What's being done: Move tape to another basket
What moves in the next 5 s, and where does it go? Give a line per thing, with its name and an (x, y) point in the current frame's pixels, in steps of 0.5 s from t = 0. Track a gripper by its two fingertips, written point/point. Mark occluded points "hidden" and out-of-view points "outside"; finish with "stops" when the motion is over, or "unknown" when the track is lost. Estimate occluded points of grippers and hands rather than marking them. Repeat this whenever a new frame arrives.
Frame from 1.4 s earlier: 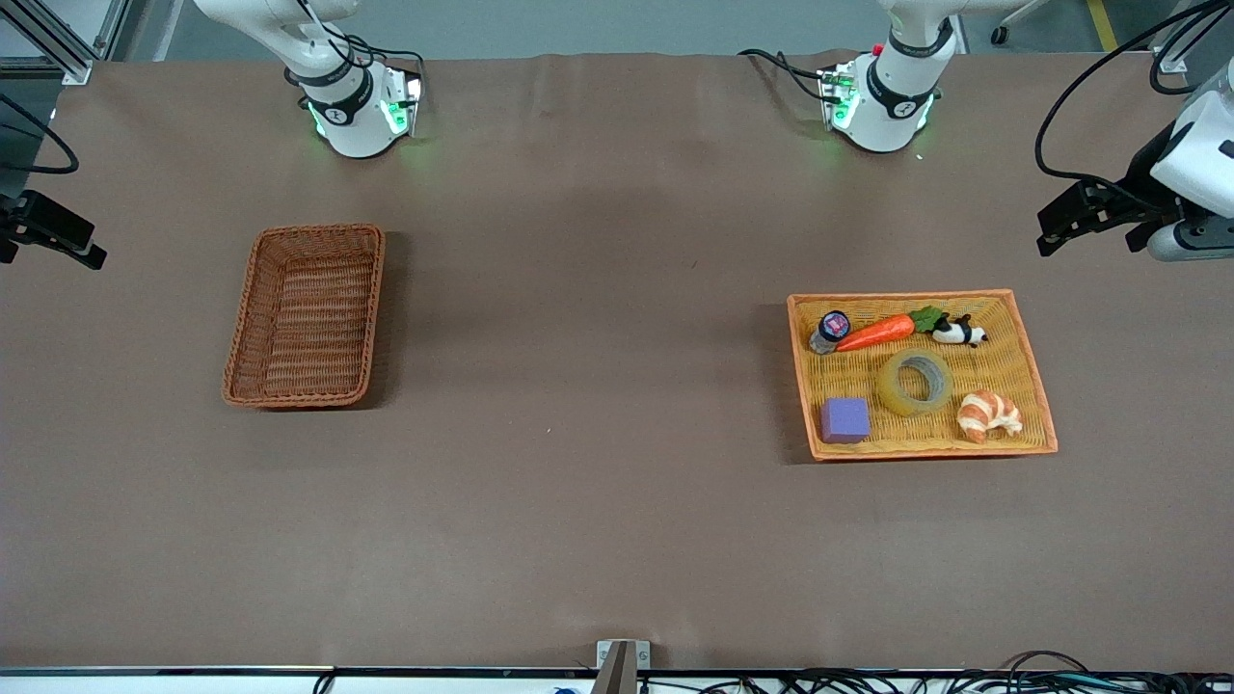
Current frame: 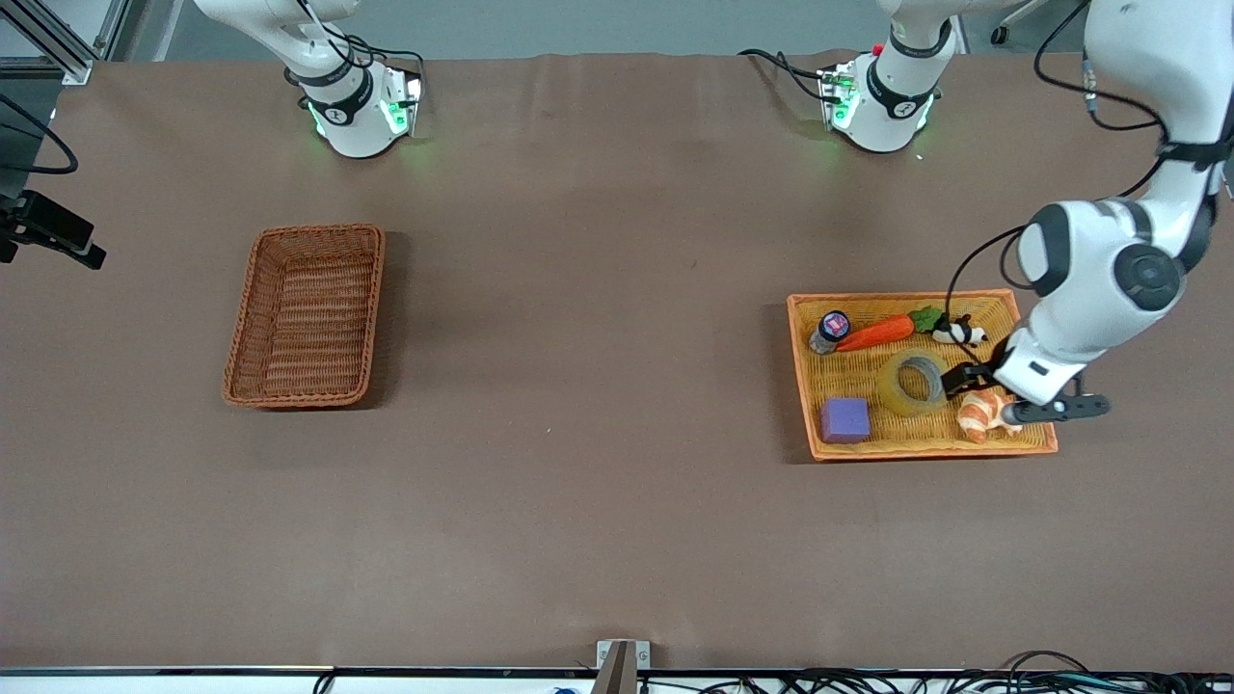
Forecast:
yellow tape roll: (914, 384) (916, 387) (919, 390) (927, 403) (764, 393) (586, 394) (558, 370) stops
robot's left gripper: (953, 395)/(1008, 390) (921, 388)/(962, 385) (931, 385)/(945, 384) (954, 403)/(967, 402) (779, 391)/(792, 389) (603, 389)/(615, 386) (573, 362)/(584, 360) (553, 349)/(586, 343) (678, 394)/(736, 372) (868, 364)/(932, 324) (1057, 301)/(1138, 270)
robot's right gripper: (17, 255)/(99, 261) (17, 255)/(99, 261) (17, 255)/(99, 261) (17, 255)/(99, 261) (17, 255)/(99, 261) (17, 255)/(99, 261) (16, 256)/(99, 261) (17, 256)/(100, 261) (188, 295)/(264, 283) (445, 345)/(504, 337) (508, 352)/(558, 342)

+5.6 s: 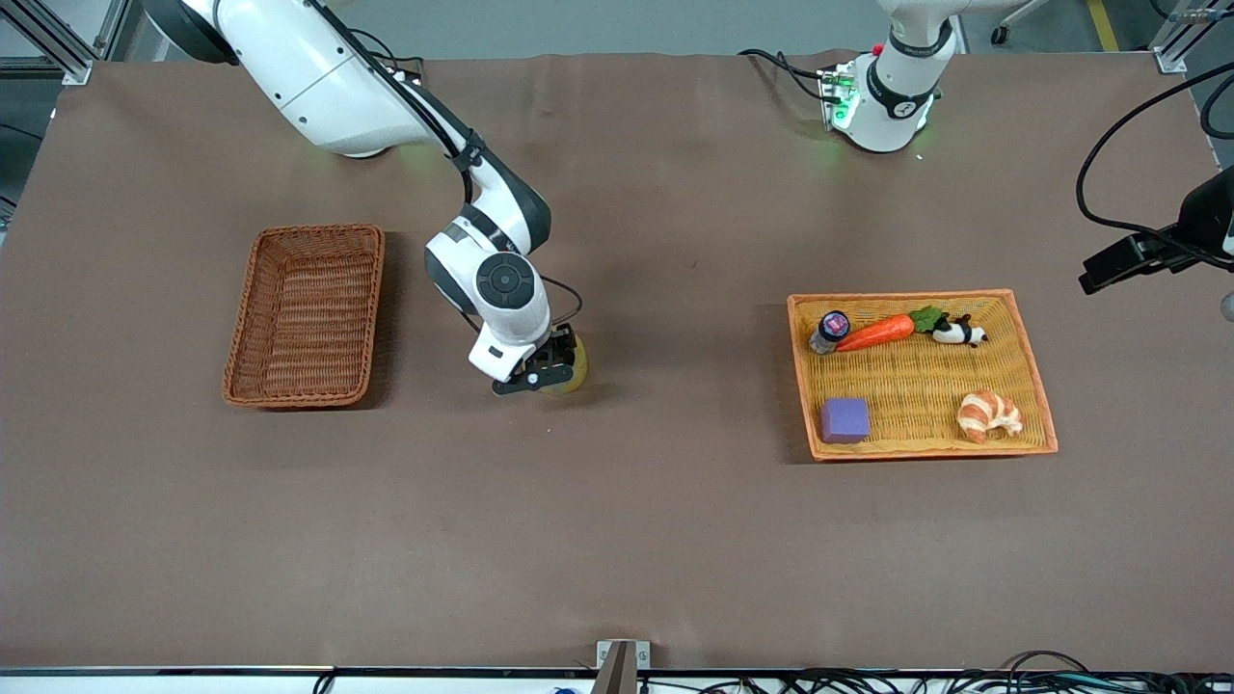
yellow tape roll: (555, 362) (555, 362) (548, 361) (473, 351) (351, 334) (277, 315) (301, 303) (311, 310) stops
robot's left gripper: (1088, 286)/(1166, 266) (1087, 280)/(1167, 264) (1096, 274)/(1179, 260) (1078, 260)/(1163, 249) (1066, 256)/(1149, 245) (1063, 246)/(1146, 235) (1042, 249)/(1123, 241) (1034, 254)/(1114, 246) (1033, 256)/(1114, 249) (1038, 258)/(1119, 250) (1042, 260)/(1123, 252)
robot's right gripper: (508, 362)/(557, 352) (515, 365)/(553, 357) (521, 362)/(532, 361) (455, 349)/(470, 350) (293, 338)/(309, 337) (236, 322)/(250, 320) (268, 314)/(280, 311) (277, 319)/(289, 316) (254, 323)/(296, 314) (112, 321)/(184, 316) outside/(78, 268)

